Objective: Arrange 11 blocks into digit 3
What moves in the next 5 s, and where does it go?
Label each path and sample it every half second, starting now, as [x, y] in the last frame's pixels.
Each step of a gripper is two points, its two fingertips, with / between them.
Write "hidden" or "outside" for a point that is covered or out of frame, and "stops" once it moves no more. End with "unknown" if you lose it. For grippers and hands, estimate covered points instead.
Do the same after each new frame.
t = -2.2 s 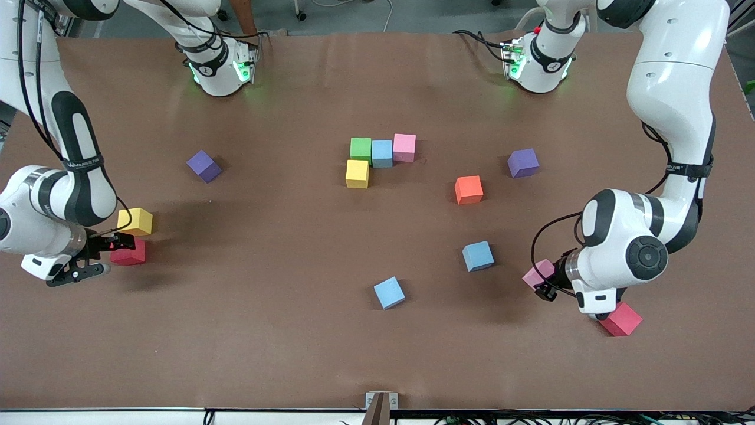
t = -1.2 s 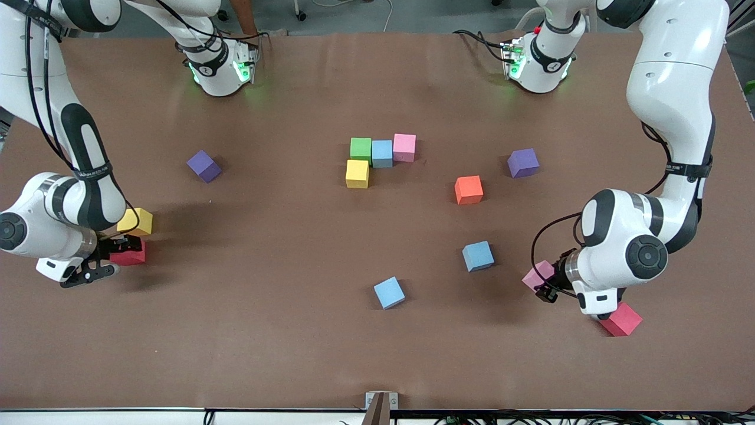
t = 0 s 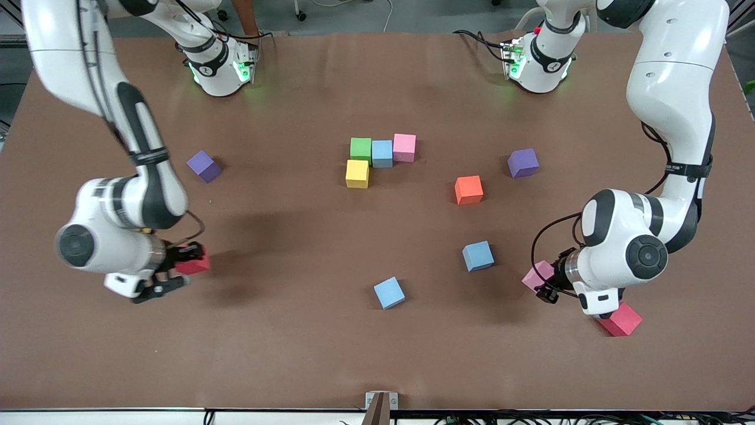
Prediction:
red cube: [192, 259] [283, 241] [332, 221] [351, 211] [356, 204] [356, 201] [356, 197] stops
pink cube: [539, 275] [539, 276] [539, 276] [539, 276] [539, 276] [539, 276] [539, 276] [539, 276] [539, 276] [539, 278] [497, 274]
robot's left gripper: [541, 285]/[546, 276] [541, 285]/[545, 275] [541, 285]/[545, 276] [541, 285]/[545, 276] [541, 285]/[545, 276] [541, 285]/[545, 276] [541, 285]/[545, 276] [541, 285]/[545, 276] [541, 285]/[545, 276] [541, 286]/[545, 276] [501, 283]/[503, 271]
robot's right gripper: [184, 264]/[203, 257] [272, 240]/[291, 236] [326, 219]/[344, 216] [343, 209]/[361, 208] [347, 200]/[364, 199] [348, 196]/[365, 196] [347, 195]/[365, 194] [347, 195]/[365, 194] [347, 194]/[365, 194] [341, 193]/[371, 194] [334, 205]/[367, 209]

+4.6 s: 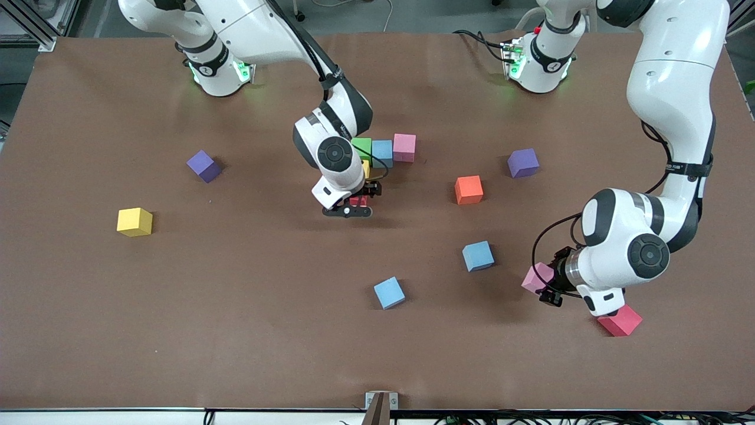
pink cube: [539, 279] [491, 273] [429, 262] [407, 241] [390, 220] [382, 209] [378, 203] [376, 200] stops
yellow cube: [134, 222] [134, 222] hidden [134, 222] [134, 222] [134, 222] [134, 222] [134, 222] [137, 225] [154, 238] [213, 256]
robot's left gripper: [541, 287]/[544, 276] [493, 281]/[495, 270] [431, 268]/[431, 257] [401, 245]/[399, 236] [391, 224]/[391, 215] [383, 212]/[384, 204] [378, 206]/[378, 198] [378, 202]/[377, 195] [377, 200]/[377, 192] [379, 206]/[379, 179] [382, 203]/[385, 175]
robot's right gripper: [342, 194]/[371, 194] [328, 208]/[361, 212] [205, 241]/[234, 258] [132, 237]/[163, 245] [93, 235]/[127, 233] [101, 230]/[131, 223] [109, 227]/[139, 220] [114, 228]/[143, 221] [123, 227]/[141, 223] [138, 244]/[156, 238] [207, 265]/[225, 258]

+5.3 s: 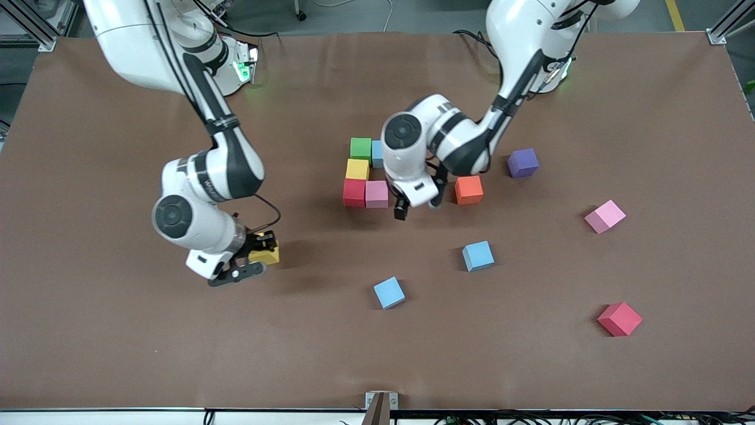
yellow cube: [264, 250] [311, 235] [338, 227] [347, 220] stops
light blue cube: [478, 256] [478, 256] [478, 256] [478, 256] [478, 256] [475, 261] [454, 255] [429, 242] [416, 226] [407, 215] [404, 202]
robot's left gripper: [404, 214]/[412, 185] [448, 231]/[469, 208] [461, 234]/[490, 219] [468, 257]/[497, 245] [464, 263]/[492, 252] [475, 263]/[480, 260] [464, 261]/[466, 260] [431, 242]/[431, 241] [417, 225]/[416, 223] [409, 215]/[408, 214] [407, 201]/[407, 200]
robot's right gripper: [254, 254]/[273, 248] [300, 238]/[319, 235] [334, 224]/[352, 224] [340, 220]/[358, 220] [343, 217]/[360, 218] [343, 217]/[360, 217] [343, 217]/[360, 217] [338, 217]/[366, 217] [329, 227]/[360, 229] [283, 259]/[316, 266] [279, 284]/[311, 293]

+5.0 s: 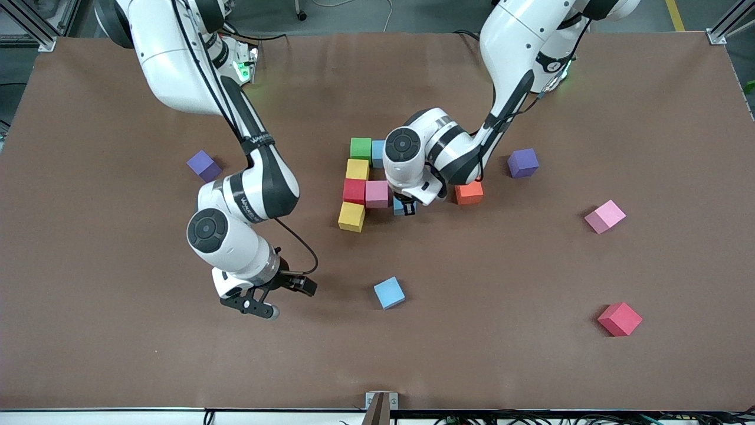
robot's left gripper: [406, 202]/[406, 201] [401, 190]/[401, 189] [401, 190]/[401, 189] [403, 192]/[403, 191] [402, 192]/[402, 191] [402, 192]/[402, 191] [402, 202]/[400, 182] [403, 205]/[399, 177] [407, 198]/[407, 168] [431, 202]/[452, 177] [454, 202]/[482, 189]
robot's right gripper: [280, 283]/[311, 292] [255, 290]/[284, 304] [190, 259]/[222, 267] [180, 212]/[213, 212] [175, 186]/[202, 171] [176, 178]/[200, 159] [184, 176]/[206, 156] [186, 176]/[208, 156] [189, 174]/[211, 154] [191, 174]/[210, 157] [195, 173]/[208, 161]

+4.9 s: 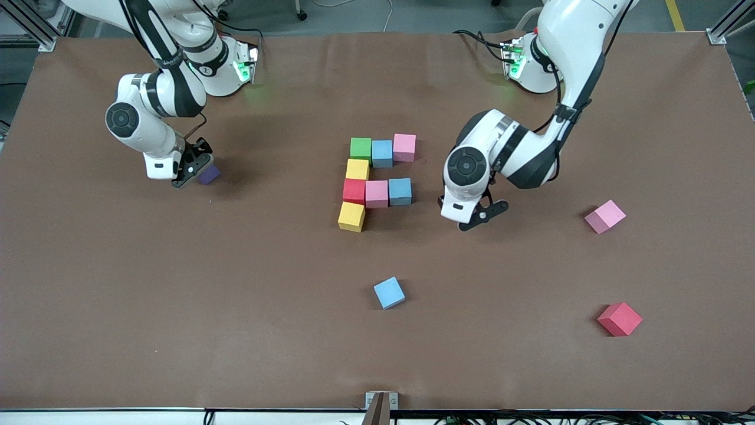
purple cube: [203, 169] [198, 182] [207, 204] [249, 235] [289, 253] [327, 258] [340, 250] [350, 243] stops
orange cube: hidden hidden hidden hidden [472, 202] [478, 258] [460, 280] [436, 294] [408, 284] [389, 270] [385, 265]
robot's left gripper: [451, 203]/[480, 187] [447, 194]/[476, 185] [455, 188]/[485, 183] [457, 187]/[484, 183] [471, 203]/[477, 201] [481, 260]/[483, 255] [481, 297]/[482, 292] [438, 295]/[438, 290] [413, 286]/[412, 281] [391, 269]/[389, 263] [392, 269]/[391, 264]
robot's right gripper: [195, 173]/[208, 161] [193, 178]/[206, 166] [183, 205]/[199, 196] [243, 236]/[261, 228] [279, 252]/[297, 250] [316, 256]/[335, 256] [344, 248]/[361, 248] [341, 242]/[359, 241] stops

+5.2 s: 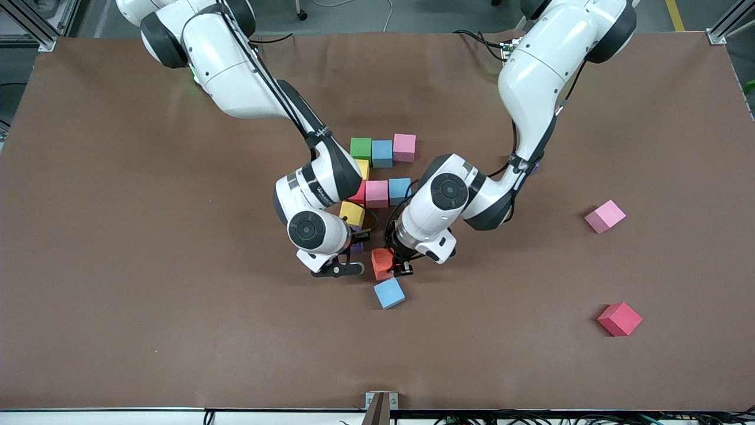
orange cube: [385, 263] [385, 257] [385, 256] [385, 256] [383, 255] [381, 253] [380, 251] [380, 250] [380, 250] [373, 244] [373, 241]
robot's left gripper: [389, 264]/[387, 259] [388, 258]/[387, 253] [387, 257]/[387, 252] [387, 257]/[387, 252] [386, 256]/[386, 251] [382, 252]/[381, 247] [383, 252]/[382, 247] [383, 251]/[382, 246] [384, 251]/[383, 246] [377, 245]/[377, 241] [375, 242]/[375, 237]
robot's right gripper: [343, 239]/[361, 238] [343, 240]/[361, 238] [342, 243]/[360, 243] [336, 248]/[354, 249] [337, 246]/[355, 247] [339, 243]/[357, 243] [338, 240]/[356, 240] [334, 235]/[359, 235] [331, 236]/[362, 236] [293, 241]/[327, 244] [156, 250]/[190, 261]

